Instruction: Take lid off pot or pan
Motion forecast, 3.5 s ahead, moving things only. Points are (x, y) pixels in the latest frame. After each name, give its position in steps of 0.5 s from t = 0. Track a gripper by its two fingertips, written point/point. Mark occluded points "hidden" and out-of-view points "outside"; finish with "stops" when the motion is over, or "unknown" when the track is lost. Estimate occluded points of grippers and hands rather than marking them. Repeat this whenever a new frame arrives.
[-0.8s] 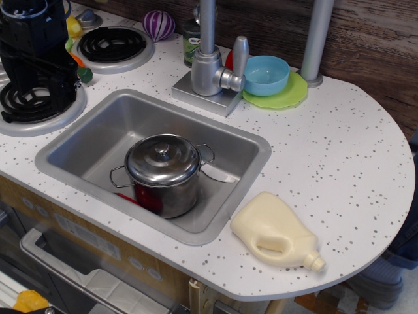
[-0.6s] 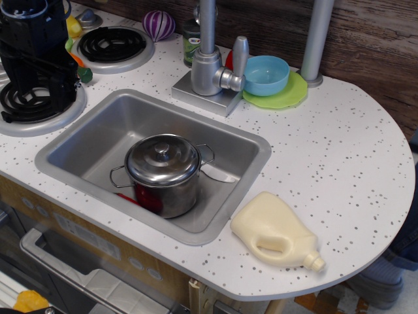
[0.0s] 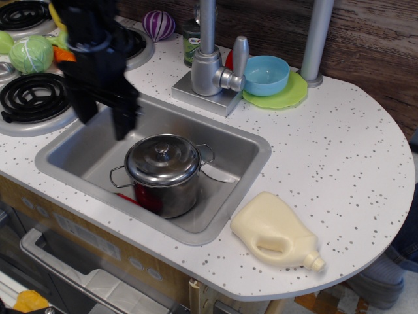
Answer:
steel pot lid: (163, 160) (163, 160) (163, 160) (163, 160) (162, 163) (191, 162) (241, 158) (281, 155)
black robot gripper: (86, 122)/(120, 139) (126, 143)/(160, 157) (139, 149)/(172, 162) (152, 152)/(171, 159) (155, 155)/(168, 160) (184, 154)/(198, 158) (233, 148)/(250, 154) (272, 144)/(291, 150)

